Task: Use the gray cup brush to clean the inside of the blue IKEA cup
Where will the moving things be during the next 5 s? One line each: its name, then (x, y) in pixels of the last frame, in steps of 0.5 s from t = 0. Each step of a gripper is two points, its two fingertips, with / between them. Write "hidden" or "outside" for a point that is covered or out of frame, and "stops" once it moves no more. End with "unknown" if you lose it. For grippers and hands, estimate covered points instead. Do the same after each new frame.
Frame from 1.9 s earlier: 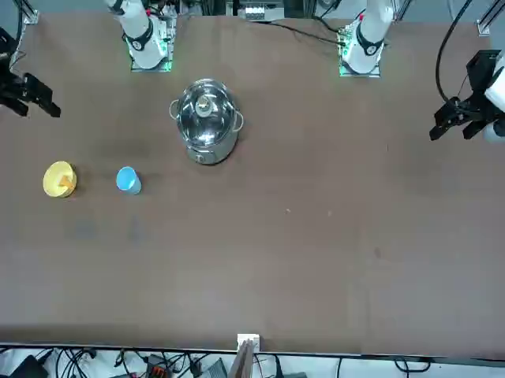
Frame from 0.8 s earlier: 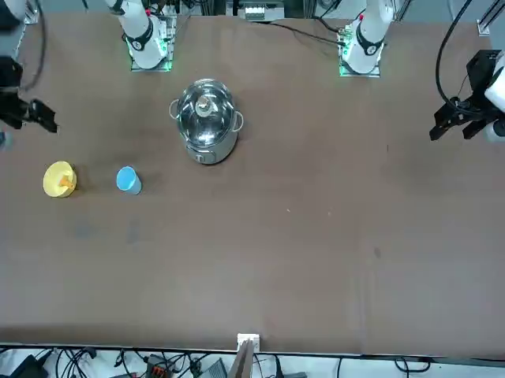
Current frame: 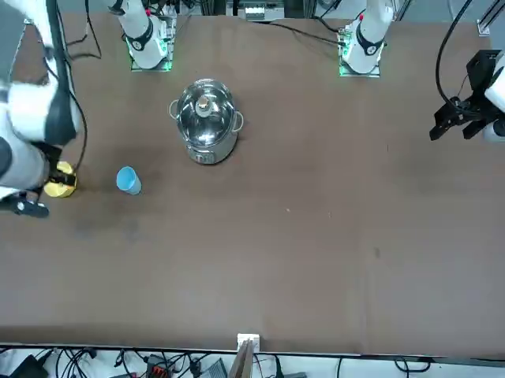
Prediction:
left gripper: (74, 181)/(57, 177) (85, 194)/(62, 187) (89, 194)/(62, 183) (87, 191)/(61, 180) (86, 190)/(61, 179) (85, 190)/(62, 180) (81, 188)/(61, 180) (74, 186)/(61, 180) (70, 184)/(61, 180) (66, 185)/(58, 181) (62, 187)/(53, 182)

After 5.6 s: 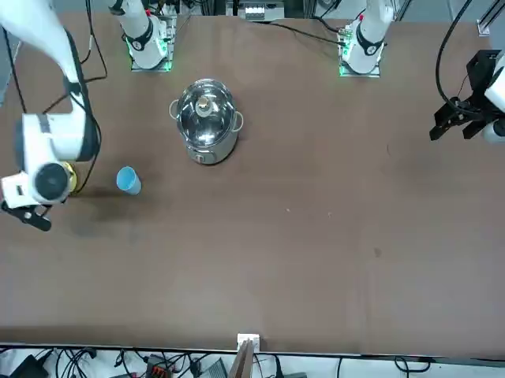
orange sponge brush: hidden hidden (96, 180) (112, 178) (121, 180) (125, 175) (123, 175) (122, 175) (122, 179) (124, 181) (128, 181)
left gripper: (57, 189)/(48, 183) (71, 185)/(64, 184) (93, 174)/(90, 179) (111, 170)/(108, 176) (122, 171)/(118, 178) (126, 167)/(122, 174) (123, 166)/(120, 173) (122, 167)/(118, 174) (123, 171)/(119, 178) (125, 173)/(121, 180) (128, 174)/(125, 180)

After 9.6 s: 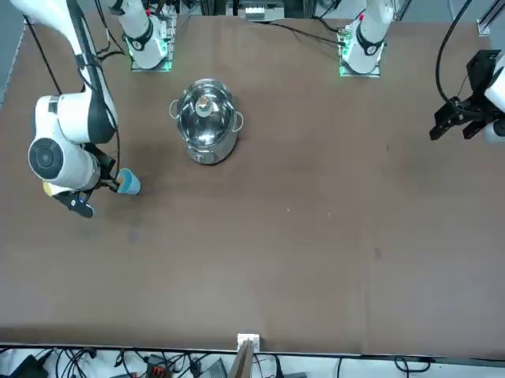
orange sponge brush: (119, 180) (123, 182) hidden hidden hidden hidden hidden hidden (96, 172) hidden hidden
left gripper: (119, 183)/(115, 190) (127, 186)/(123, 192) (131, 184)/(127, 191) (130, 182)/(126, 188) (127, 183)/(123, 189) (123, 187)/(118, 193) (115, 187)/(110, 193) (103, 182)/(99, 188) (89, 179)/(84, 185) (68, 181)/(62, 185) (62, 182)/(54, 182)

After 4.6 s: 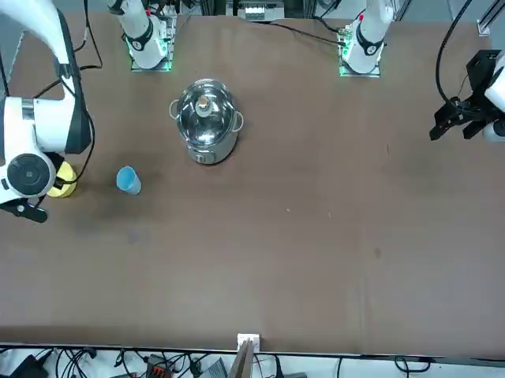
left gripper: (63, 182)/(57, 185) (62, 183)/(53, 180) (55, 177)/(46, 172) (59, 179)/(49, 174) (63, 180)/(52, 174) (67, 182)/(51, 174) (77, 187)/(52, 176) (85, 193)/(57, 182) (74, 190)/(51, 182) (64, 175)/(37, 169) (60, 164)/(30, 159)

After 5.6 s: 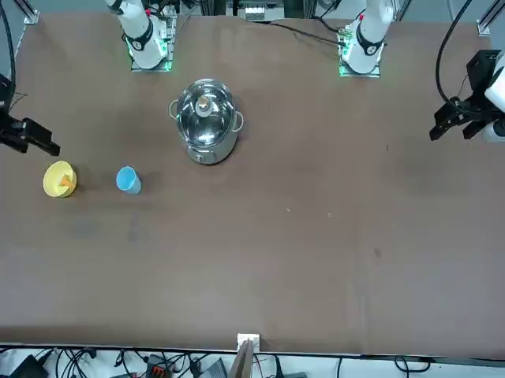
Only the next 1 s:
left gripper: (58, 153)/(24, 150) (58, 145)/(25, 143) (58, 142)/(25, 139)

